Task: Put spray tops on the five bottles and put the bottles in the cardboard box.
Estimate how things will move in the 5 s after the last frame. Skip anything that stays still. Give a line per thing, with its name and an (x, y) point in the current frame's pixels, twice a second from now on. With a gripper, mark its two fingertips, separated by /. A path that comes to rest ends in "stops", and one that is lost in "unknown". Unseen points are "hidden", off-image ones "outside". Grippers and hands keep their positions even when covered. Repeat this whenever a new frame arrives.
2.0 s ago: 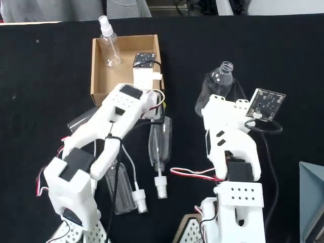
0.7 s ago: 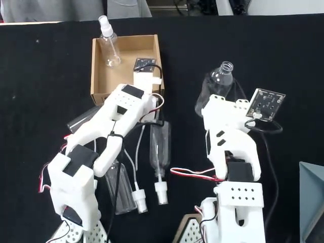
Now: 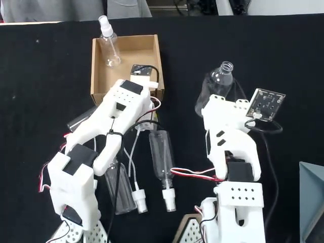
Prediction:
clear plastic bottle: (219, 86) (219, 86) (219, 86) (219, 86) (219, 86) (217, 85) (207, 87) (193, 91) (181, 96) (172, 100) (171, 101)
white spray top with tube: (138, 135) (137, 135) (135, 135) (133, 133) (132, 130) (130, 127) (128, 123) (122, 120) (115, 115) (105, 110) (94, 103)
left gripper: (148, 116)/(139, 114) (147, 115)/(138, 113) (145, 114)/(136, 112) (144, 112)/(135, 110) (142, 109)/(133, 107) (141, 105)/(132, 103) (139, 101)/(130, 99) (130, 94)/(121, 94) (117, 85)/(108, 87) (102, 78)/(94, 82) (84, 73)/(77, 80)
right gripper: (208, 75)/(234, 78) (208, 75)/(234, 78) (208, 75)/(234, 78) (208, 75)/(234, 78) (208, 75)/(234, 78) (205, 75)/(232, 78) (195, 77)/(221, 79) (181, 82)/(206, 82) (168, 89)/(191, 85) (159, 95)/(182, 87) (155, 99)/(179, 88)

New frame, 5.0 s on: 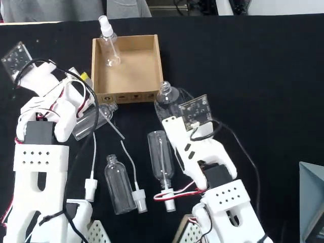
clear plastic bottle: (171, 101) (164, 107) (163, 108) (153, 117) (145, 124) (143, 126) (142, 127) (142, 127) (142, 127) (143, 125) (146, 123)
white spray top with tube: (94, 103) (90, 97) (85, 93) (79, 92) (75, 91) (75, 89) (75, 89) (80, 90) (93, 95) (106, 100) (118, 104)
left gripper: (84, 73)/(77, 80) (79, 71)/(72, 79) (74, 68)/(68, 76) (67, 68)/(61, 77) (60, 68)/(55, 77) (61, 66)/(56, 76) (62, 66)/(56, 76) (67, 67)/(61, 76) (83, 71)/(76, 80) (99, 76)/(91, 85) (114, 81)/(104, 89)
right gripper: (155, 99)/(179, 88) (148, 106)/(170, 92) (147, 107)/(169, 93) (139, 117)/(156, 101) (131, 126)/(145, 107) (129, 128)/(142, 110) (129, 129)/(141, 110) (128, 128)/(141, 110) (128, 128)/(141, 110) (129, 127)/(143, 109) (130, 124)/(146, 107)

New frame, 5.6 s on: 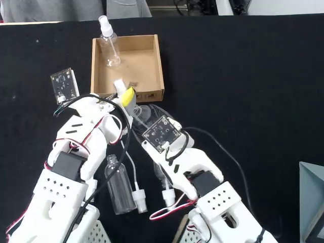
clear plastic bottle: (150, 120) (151, 119) (151, 119) (154, 117) (153, 117) (153, 112) (153, 110) (152, 108) stops
white spray top with tube: (133, 109) (135, 109) (136, 109) (142, 106) (140, 105) (139, 100) (139, 99) (138, 97) (145, 101) stops
left gripper: (133, 86)/(120, 94) (140, 87)/(118, 94) (143, 88)/(117, 95) (151, 91)/(126, 97) (142, 82)/(120, 88) (136, 76)/(113, 82) (110, 67)/(86, 77) (105, 69)/(82, 79) (132, 79)/(110, 83) (130, 80)/(108, 84) (131, 83)/(110, 84)
right gripper: (132, 121)/(150, 105) (134, 120)/(153, 104) (135, 119)/(153, 103) (138, 117)/(157, 102) (137, 116)/(156, 102) (136, 112)/(157, 97) (135, 110)/(156, 94) (134, 108)/(156, 92) (135, 107)/(157, 91) stops

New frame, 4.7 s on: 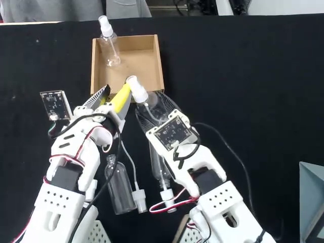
clear plastic bottle: (153, 107) (154, 107) (158, 108) (156, 106) (155, 104) (154, 103) (154, 103) (154, 103) (155, 105) (160, 101) (156, 89)
white spray top with tube: (144, 99) (147, 100) (152, 103) (154, 105) (154, 106) (153, 106) (153, 106) (153, 106) (154, 107) (156, 101) (152, 87)
left gripper: (130, 81)/(108, 85) (133, 84)/(111, 84) (140, 90)/(119, 88) (146, 93)/(124, 90) (139, 94)/(117, 92) (120, 83)/(97, 85) (89, 80)/(66, 87) (65, 100)/(55, 108) (73, 121)/(67, 127) (71, 123)/(66, 128) (69, 123)/(64, 128)
right gripper: (136, 107)/(158, 91) (138, 107)/(160, 91) (141, 108)/(163, 93) (141, 110)/(163, 93) (141, 108)/(162, 91) (140, 107)/(162, 90) (140, 107)/(162, 90) (140, 107)/(162, 90) (141, 108)/(164, 93) (143, 104)/(166, 88) (139, 92)/(163, 76)

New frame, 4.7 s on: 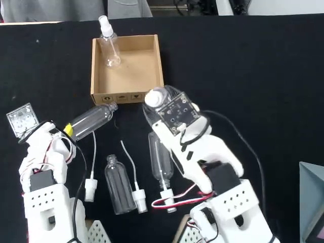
clear plastic bottle: (161, 99) (153, 83) (145, 66) (136, 57) (130, 56) (125, 55) (117, 60) (112, 65) stops
white spray top with tube: (157, 99) (149, 79) (142, 59) (135, 47) (129, 43) (125, 43) (116, 49) (110, 53) stops
right gripper: (143, 103)/(167, 86) (135, 85)/(160, 70) (128, 67)/(153, 55) (121, 54)/(146, 46) (116, 49)/(141, 44) (112, 48)/(136, 44) (105, 54)/(129, 50) (100, 59)/(124, 55) (99, 59)/(123, 56) (98, 60)/(124, 57) (98, 62)/(124, 59)

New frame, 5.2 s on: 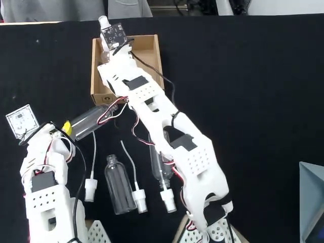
left gripper: (68, 121)/(63, 127) (68, 121)/(63, 127) (68, 121)/(63, 127) (68, 121)/(63, 127) (68, 121)/(63, 126) (68, 121)/(63, 126) (64, 121)/(59, 126) (62, 121)/(57, 127) (62, 121)/(57, 127) (60, 121)/(55, 127) (57, 122)/(53, 128)
right gripper: (98, 63)/(124, 60) (98, 64)/(123, 61) (97, 66)/(123, 63) (97, 67)/(123, 64) (99, 68)/(124, 64) (100, 69)/(125, 64) (103, 67)/(127, 62) (99, 71)/(123, 65) (90, 85)/(114, 79) (86, 92)/(110, 88) (88, 92)/(112, 91)

